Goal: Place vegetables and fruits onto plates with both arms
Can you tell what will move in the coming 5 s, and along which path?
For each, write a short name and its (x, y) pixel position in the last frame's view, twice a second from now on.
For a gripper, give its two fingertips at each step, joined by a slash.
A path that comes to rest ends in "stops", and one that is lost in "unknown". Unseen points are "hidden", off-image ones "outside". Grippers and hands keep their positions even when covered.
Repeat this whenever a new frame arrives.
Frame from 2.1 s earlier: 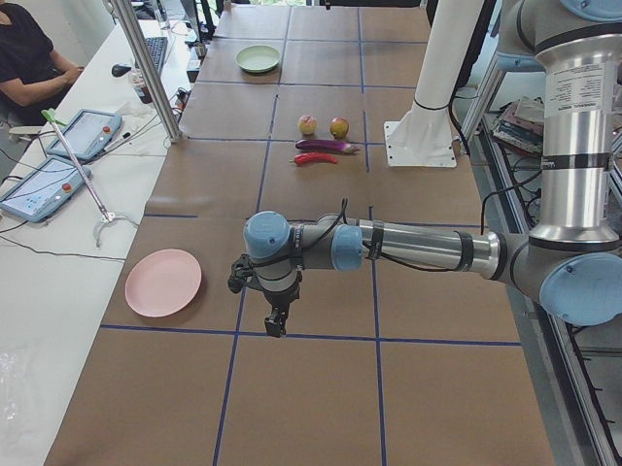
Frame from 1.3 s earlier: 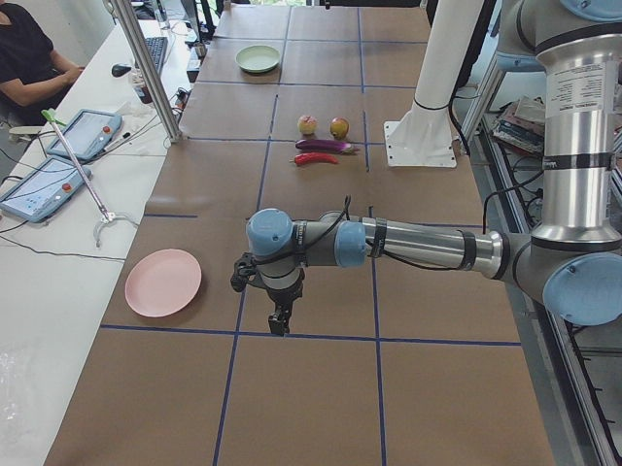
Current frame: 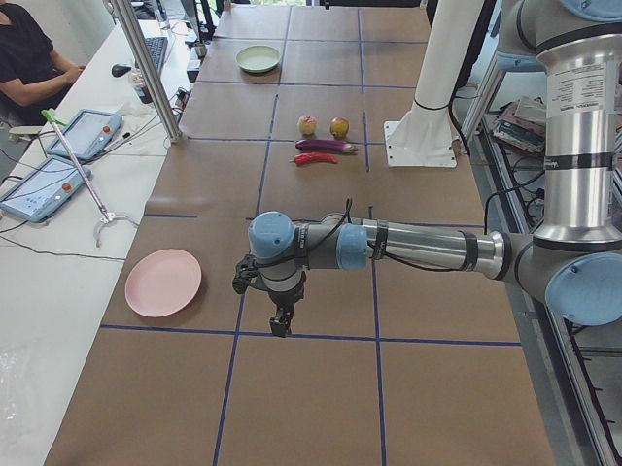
yellow-pink peach: (307, 125) (307, 125) (307, 125) (307, 125) (307, 125) (307, 125) (307, 125) (295, 109) (281, 88) (271, 72) (263, 58)
robot's left gripper: (287, 332)/(299, 299) (286, 331)/(299, 299) (286, 330)/(298, 297) (286, 330)/(298, 297) (286, 330)/(298, 297) (286, 330)/(299, 297) (286, 330)/(299, 297) (283, 326)/(296, 294) (274, 288)/(287, 260) (281, 211)/(287, 187) (305, 168)/(307, 148)
robot's right gripper: (328, 12)/(327, 4) (324, 13)/(324, 5) (309, 33)/(309, 27) (303, 69)/(307, 63) (303, 105)/(310, 97) (301, 121)/(309, 111) (304, 131)/(312, 119) (301, 130)/(307, 120) (281, 100)/(287, 91) (262, 64)/(266, 55) (256, 56)/(260, 47)

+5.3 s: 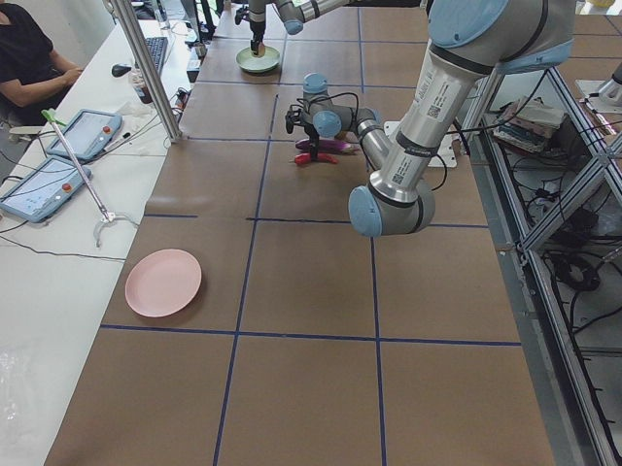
yellow-red pomegranate: (339, 127) hidden hidden hidden hidden (339, 127) (339, 127) (339, 127) (336, 127) (330, 123) (301, 98)
red chili pepper: (314, 158) (298, 159) (282, 160) (255, 178) (207, 228) (170, 268) (159, 281) (151, 290) stops
robot's left gripper: (313, 161)/(314, 144) (310, 164)/(310, 149) (296, 160)/(296, 155) (249, 174)/(250, 169) (196, 232)/(198, 227) (161, 272)/(162, 267) (138, 279)/(142, 271) (131, 276)/(138, 259) (141, 252)/(146, 232) (176, 216)/(176, 195) (227, 180)/(224, 159)
robot's right gripper: (257, 56)/(261, 47) (259, 54)/(264, 43) (266, 56)/(273, 48) (296, 88)/(303, 81) (327, 111)/(334, 102) (342, 118)/(349, 108) (338, 124)/(346, 113) (332, 130)/(340, 119) (330, 134)/(338, 124) (326, 126)/(334, 118) (298, 97)/(307, 90)

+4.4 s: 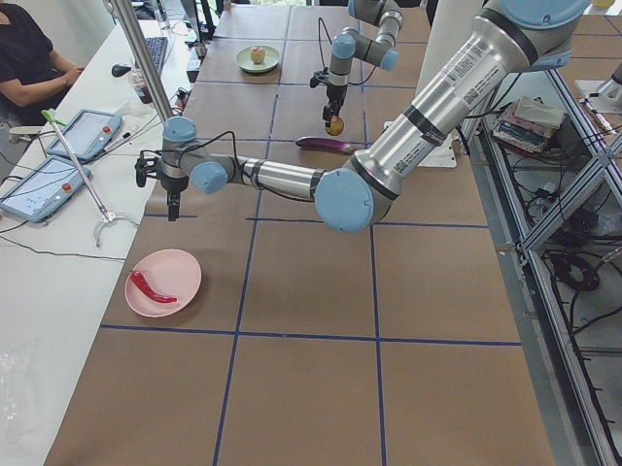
yellow-red pomegranate: (334, 126) (305, 102) (276, 77) (256, 59) (254, 53) (254, 55) (254, 57) stops
purple eggplant: (326, 145) (326, 145) (326, 145) (326, 145) (326, 145) (326, 145) (326, 145) (326, 145) (324, 144) (265, 172) (206, 199)
robot's left gripper: (171, 220)/(172, 199) (219, 185)/(217, 165) (269, 155)/(268, 134) (288, 149)/(289, 129) (297, 146)/(298, 126) (313, 145)/(315, 128) (324, 150)/(328, 135) (327, 151)/(331, 138) (328, 148)/(331, 141) (285, 151)/(286, 145) (213, 203)/(213, 197)
robot's right gripper: (327, 128)/(335, 120) (304, 102)/(312, 94) (266, 70)/(275, 61) (247, 61)/(256, 53) (247, 55)/(255, 46) (250, 57)/(258, 47) (249, 57)/(259, 46) (248, 51)/(258, 41) (250, 48)/(260, 39) (261, 40)/(271, 32) (278, 37)/(286, 30)

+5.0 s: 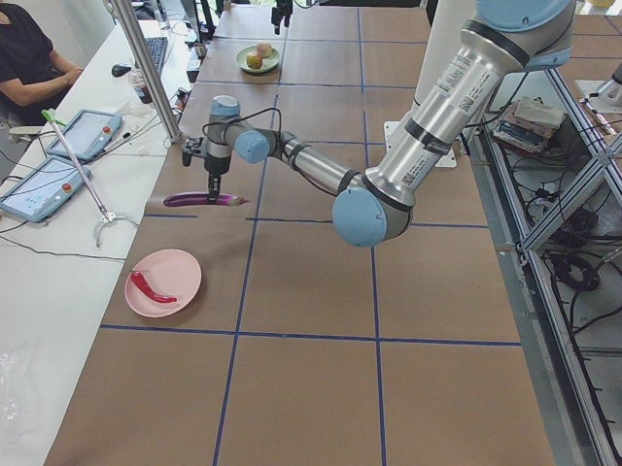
purple eggplant: (204, 200) (189, 222) (173, 245) (158, 266) (157, 268) stops
robot's left gripper: (210, 205)/(210, 200) (162, 256)/(163, 250) (151, 270)/(155, 261) (157, 257)/(166, 237) (182, 246)/(189, 222) (182, 245)/(194, 219) (213, 281)/(228, 253) (247, 317)/(258, 284) (248, 320)/(259, 286) (253, 323)/(264, 290) (267, 331)/(278, 298)
robot's right gripper: (278, 36)/(287, 30) (283, 34)/(292, 28) (284, 34)/(292, 28) (284, 35)/(292, 28) (283, 29)/(289, 21) (287, 16)/(291, 8) (302, 10)/(303, 1) (316, 10)/(317, 2) (320, 11)/(322, 3) stops

